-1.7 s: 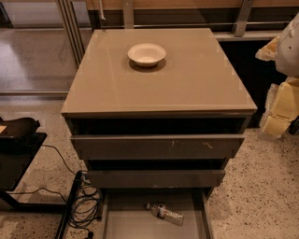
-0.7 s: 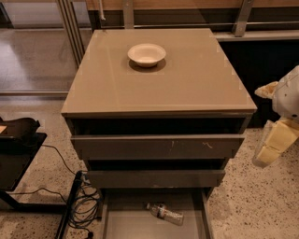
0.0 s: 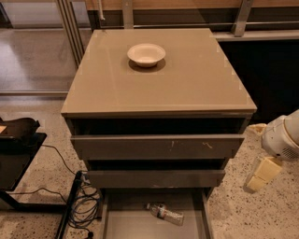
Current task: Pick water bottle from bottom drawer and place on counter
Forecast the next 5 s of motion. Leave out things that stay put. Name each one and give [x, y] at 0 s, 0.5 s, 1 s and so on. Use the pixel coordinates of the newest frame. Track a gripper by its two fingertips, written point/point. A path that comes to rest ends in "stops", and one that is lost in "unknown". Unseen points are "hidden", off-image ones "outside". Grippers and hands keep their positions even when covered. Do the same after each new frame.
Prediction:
robot gripper: [247, 128]/[246, 190] [243, 132]/[243, 194] [235, 144]/[236, 204] [226, 158]/[227, 215] [222, 168]/[218, 221] [226, 167]/[217, 218] [218, 169]/[211, 219] [207, 173]/[202, 221] [198, 181]/[193, 226] [191, 185]/[187, 228] [189, 186]/[185, 229]

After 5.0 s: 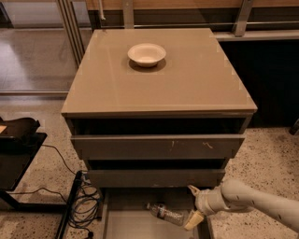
clear plastic water bottle: [166, 214] [166, 214] [166, 214] [166, 214] [166, 214] [165, 214] [163, 215] [160, 216] [160, 217] [161, 217] [167, 216]
robot gripper: [189, 186]/[185, 229] [184, 193]/[181, 234] [181, 200]/[178, 237] [178, 204]/[174, 237] [175, 203]/[169, 237] [174, 205]/[168, 237] [169, 211]/[166, 231] [168, 213]/[166, 228] [168, 213]/[166, 228] [170, 213]/[168, 228] [175, 212]/[175, 228]

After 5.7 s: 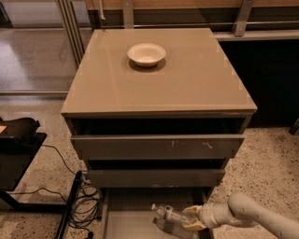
clear plastic water bottle: [174, 215] [178, 207] [188, 195] [197, 183] [201, 179] [204, 174] [214, 162] [221, 143] [214, 123] [198, 100] [183, 84]
robot gripper: [183, 211]/[184, 227] [189, 203]/[191, 219] [200, 189]/[203, 207] [211, 176]/[215, 197] [216, 171]/[221, 194] [221, 165]/[226, 191] [234, 151]/[240, 183] [242, 132]/[247, 164] [235, 112]/[238, 141] [220, 88]/[219, 117] [203, 73]/[201, 100]

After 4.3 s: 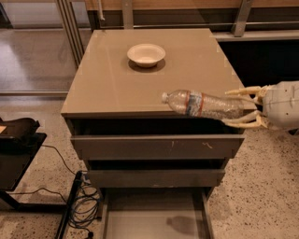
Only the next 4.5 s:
clear plastic water bottle: [204, 105] [188, 90] [184, 78] [187, 70] [192, 65] [192, 70] [191, 76] [189, 78] stops
robot gripper: [226, 93]/[225, 123] [208, 78]/[207, 106] [202, 67]/[199, 92] [203, 60]/[198, 82] [208, 56]/[202, 77] [208, 61]/[202, 82] [208, 65]/[203, 86] [206, 68]/[200, 89] [206, 68]/[200, 91] [206, 69]/[199, 94]

